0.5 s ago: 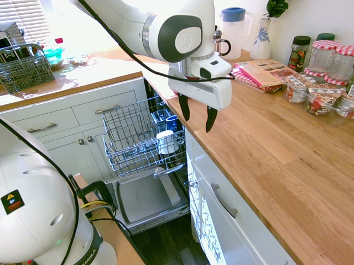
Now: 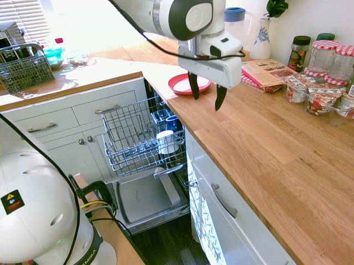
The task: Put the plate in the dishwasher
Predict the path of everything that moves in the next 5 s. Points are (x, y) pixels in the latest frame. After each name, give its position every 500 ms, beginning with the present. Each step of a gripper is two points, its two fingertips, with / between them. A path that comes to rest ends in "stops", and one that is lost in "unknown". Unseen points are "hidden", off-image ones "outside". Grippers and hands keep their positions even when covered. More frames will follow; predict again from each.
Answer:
red plate: (189, 84) (189, 84) (189, 84) (189, 84) (188, 83) (185, 83) (175, 77) (164, 71) (147, 75) (134, 105) (135, 121)
robot gripper: (196, 100)/(216, 110) (195, 90)/(213, 99) (193, 80)/(211, 88) (192, 83)/(207, 92) (192, 83)/(204, 91) (196, 86)/(201, 90) (186, 75)/(190, 77) (175, 62)/(178, 64) (156, 61)/(159, 61) (136, 89)/(139, 88) (131, 104)/(135, 104)

